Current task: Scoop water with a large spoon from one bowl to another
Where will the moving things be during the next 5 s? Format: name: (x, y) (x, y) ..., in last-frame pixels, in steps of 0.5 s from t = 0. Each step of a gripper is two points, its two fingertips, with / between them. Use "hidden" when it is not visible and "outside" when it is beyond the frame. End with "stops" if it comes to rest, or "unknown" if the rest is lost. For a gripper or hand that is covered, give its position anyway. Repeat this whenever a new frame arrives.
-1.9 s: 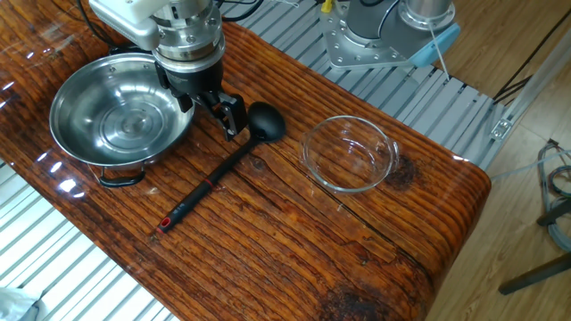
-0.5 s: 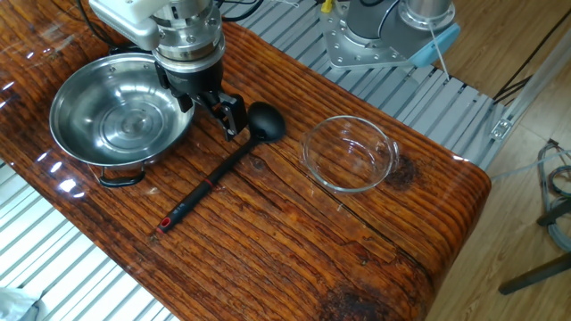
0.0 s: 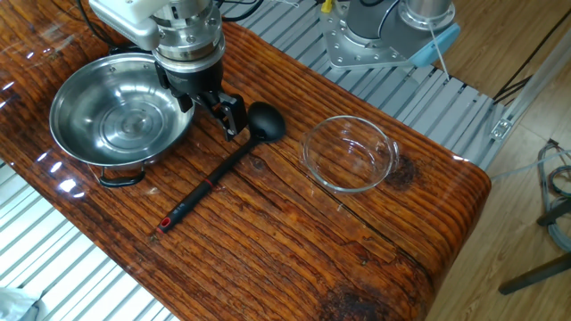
gripper: (228, 133)/(190, 108) (228, 133)/(190, 108) (228, 133)/(190, 108) (210, 130)/(209, 130) (208, 141)/(208, 140) (213, 142)/(212, 141) (208, 146)/(208, 145) (210, 151)/(210, 151) stops

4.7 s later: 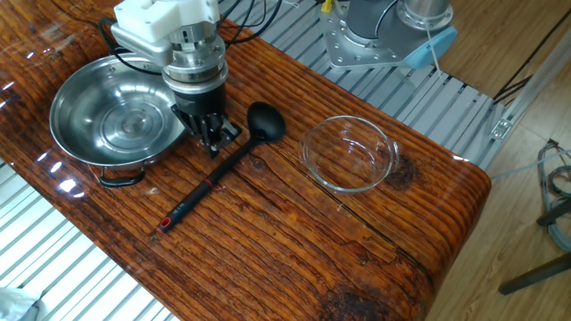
gripper: (213, 154)/(213, 154) (212, 153)/(211, 153) (210, 153)/(210, 153) (209, 153)/(209, 153) (209, 152)/(208, 151) (207, 150)/(207, 150) (208, 138)/(207, 138) (207, 130)/(206, 130) (196, 155)/(196, 155) (196, 166)/(195, 165) (204, 158)/(203, 158)

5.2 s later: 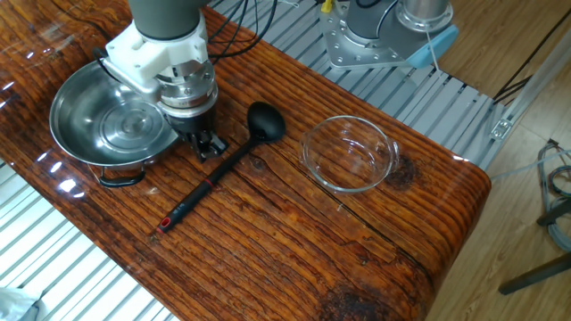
gripper: (204, 159)/(203, 158) (204, 169)/(196, 164) (205, 181)/(192, 173) (202, 190)/(187, 180) (200, 199)/(185, 189) (200, 204)/(184, 194) (195, 209)/(179, 199) (197, 207)/(182, 197) (198, 208)/(182, 197) (196, 209)/(183, 200) (188, 205)/(187, 204)

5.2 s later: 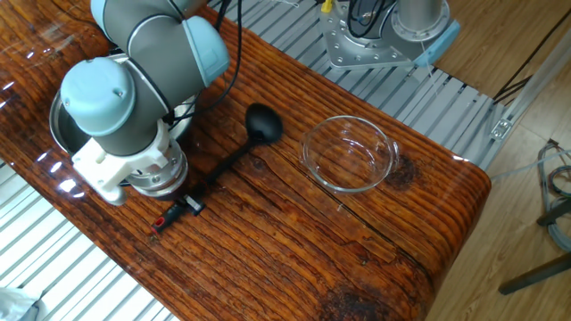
black ladle with red accents: (223, 164) (223, 166) (227, 157) (227, 144) (225, 131) (222, 126) (220, 125) (219, 125) (223, 135) (224, 132) (231, 114)
gripper: (187, 205)/(186, 205) (185, 206)/(185, 205) (188, 200)/(187, 200) (192, 186)/(192, 186) (193, 175)/(193, 175) (191, 170)/(191, 170) (190, 167)/(189, 166) (194, 171)/(193, 170) (197, 181)/(196, 181) (199, 178)/(198, 178) (207, 162)/(207, 161)

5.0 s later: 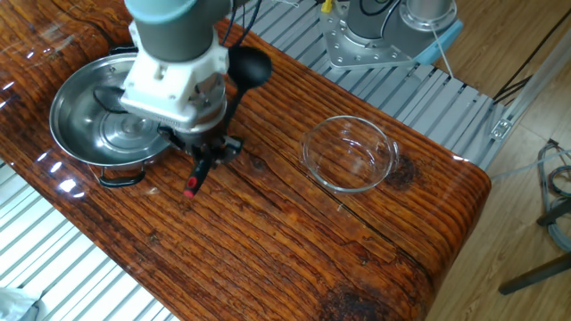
black ladle with red accents: (231, 114) (230, 101) (230, 110) (238, 99) (240, 88) (214, 91) (181, 110) (159, 121) (148, 128) (152, 131) (155, 134)
gripper: (207, 162)/(206, 162) (206, 148)/(206, 148) (210, 155)/(209, 155) (215, 154)/(214, 153) (226, 137)/(225, 137) (218, 139)/(217, 139) (204, 152)/(204, 152) (194, 160)/(193, 161) (188, 167)/(187, 167) stops

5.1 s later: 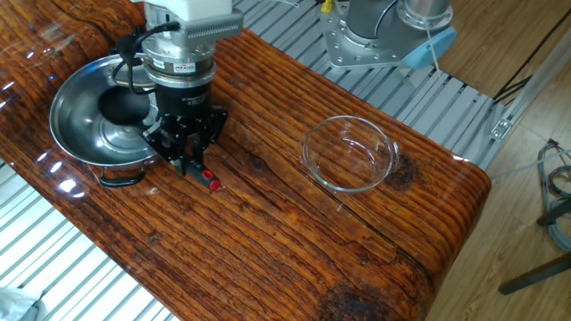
black ladle with red accents: (156, 135) (168, 135) (170, 128) (170, 124) (173, 123) (176, 121) (175, 110) (168, 105) (165, 104) (166, 108) (168, 111)
gripper: (190, 167)/(189, 167) (199, 166)/(199, 166) (200, 159)/(199, 159) (200, 153)/(200, 154) (202, 151)/(201, 151) (204, 150)/(204, 151) (203, 142)/(202, 142) (197, 137)/(196, 137) (196, 135)/(196, 135) (198, 142)/(198, 142) (202, 147)/(202, 147)

